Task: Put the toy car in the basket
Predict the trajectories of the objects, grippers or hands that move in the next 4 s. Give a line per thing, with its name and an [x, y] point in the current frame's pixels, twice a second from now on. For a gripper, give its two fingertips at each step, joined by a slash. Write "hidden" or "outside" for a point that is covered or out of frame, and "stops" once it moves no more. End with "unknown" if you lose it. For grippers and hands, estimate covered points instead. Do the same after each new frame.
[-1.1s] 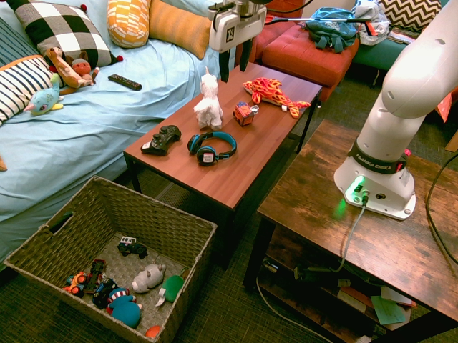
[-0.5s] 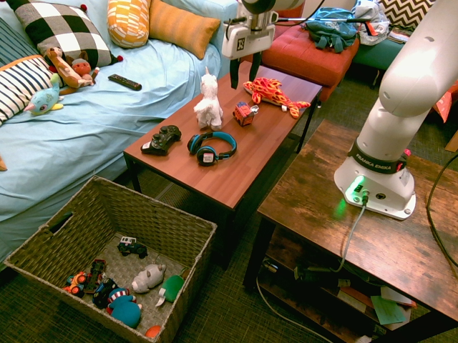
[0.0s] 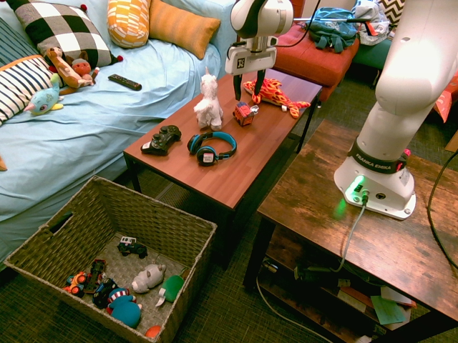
red toy truck: [245, 114] [245, 114] [245, 114] [246, 113] [240, 111] [215, 106] [186, 116] [153, 174] [183, 248]
robot gripper: [238, 101]/[256, 96] [236, 116]/[256, 109] [231, 117]/[248, 110] [234, 117]/[249, 111] [229, 116]/[242, 108] [203, 112]/[217, 101] [175, 125]/[189, 110] [140, 179]/[154, 159] [110, 168]/[130, 145]

